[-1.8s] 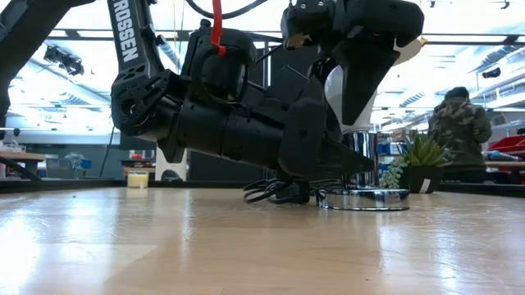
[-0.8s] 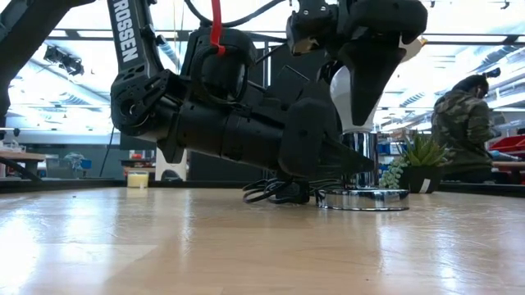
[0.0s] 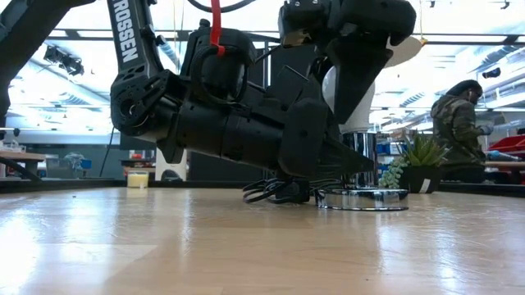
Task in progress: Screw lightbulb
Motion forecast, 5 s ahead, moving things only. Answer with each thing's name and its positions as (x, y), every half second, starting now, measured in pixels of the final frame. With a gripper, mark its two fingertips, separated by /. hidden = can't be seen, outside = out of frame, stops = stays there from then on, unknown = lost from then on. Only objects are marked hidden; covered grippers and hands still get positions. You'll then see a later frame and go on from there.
white lightbulb: (350, 97) (352, 97) (354, 97) (356, 97) (357, 96) (361, 95) (362, 96) (363, 97) (362, 97) (360, 97) (357, 98)
robot's right gripper: (341, 125)/(327, 131) (353, 128)/(341, 133) (353, 128)/(337, 132) (358, 127)/(343, 133) (370, 126)/(346, 132) (381, 123)/(356, 131) (380, 131)/(356, 136) (377, 135)/(350, 135) (376, 135)/(350, 137) (349, 132)/(359, 138) (331, 118)/(346, 133)

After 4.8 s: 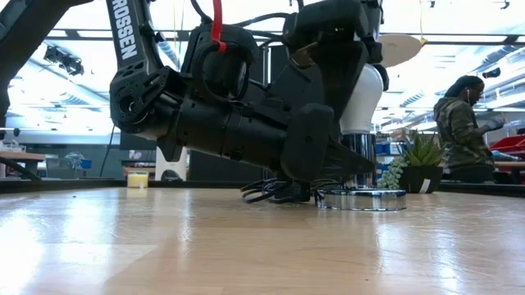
robot's right gripper: (335, 126)/(350, 137) (330, 109)/(342, 123) (327, 91)/(326, 107) (314, 48)/(309, 72) (384, 49)/(334, 62) (393, 61)/(333, 65) (392, 90)/(329, 95) (392, 115)/(331, 119) (380, 114)/(338, 119) (367, 111)/(338, 121) (359, 116)/(349, 127)

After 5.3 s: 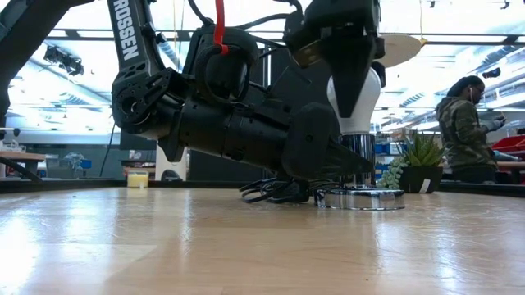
robot's right gripper: (345, 117)/(355, 129) (340, 117)/(352, 130) (312, 71)/(321, 95) (369, 52)/(350, 66) (392, 60)/(372, 69) (397, 121)/(383, 121) (385, 124)/(374, 124) (375, 113)/(370, 118) (390, 130)/(383, 136) (385, 134)/(375, 129) (393, 147)/(375, 141)

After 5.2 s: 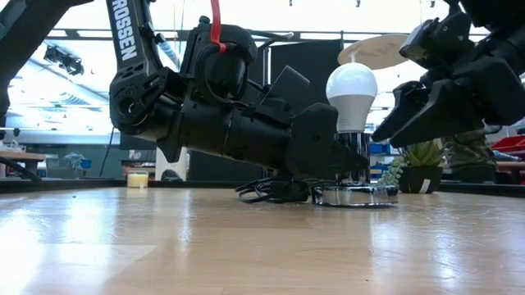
robot's right gripper: (390, 144)/(373, 138) (414, 176)/(392, 159) (426, 161)/(406, 147) (434, 129)/(410, 120) (416, 103)/(379, 100) (384, 120)/(341, 116) (367, 118)/(322, 115) (362, 128)/(330, 127) (353, 127)/(334, 129) (335, 123)/(334, 131) (343, 115)/(333, 127)

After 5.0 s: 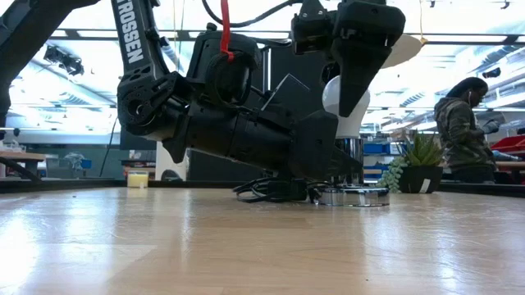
robot's right gripper: (343, 115)/(333, 127) (355, 93)/(332, 105) (374, 114)/(322, 110) (374, 110)/(320, 110) (370, 134)/(320, 131) (358, 132)/(322, 131) (349, 130)/(329, 133) (323, 131)/(332, 138) (325, 124)/(326, 132) (358, 126)/(313, 126) (368, 129)/(318, 126)

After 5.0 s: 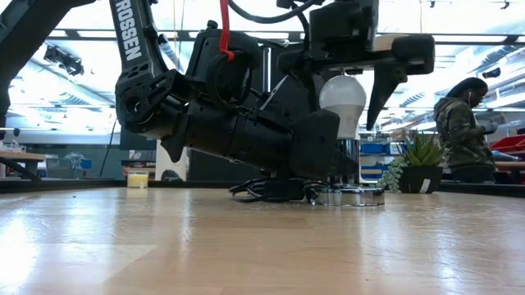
robot's right gripper: (368, 129)/(318, 126) (352, 129)/(320, 130) (330, 135)/(321, 138) (317, 135)/(331, 141) (306, 103)/(314, 115) (337, 71)/(297, 84) (371, 101)/(313, 105) (363, 125)/(312, 124) (360, 132)/(324, 132) (353, 129)/(333, 134) (340, 126)/(345, 133)

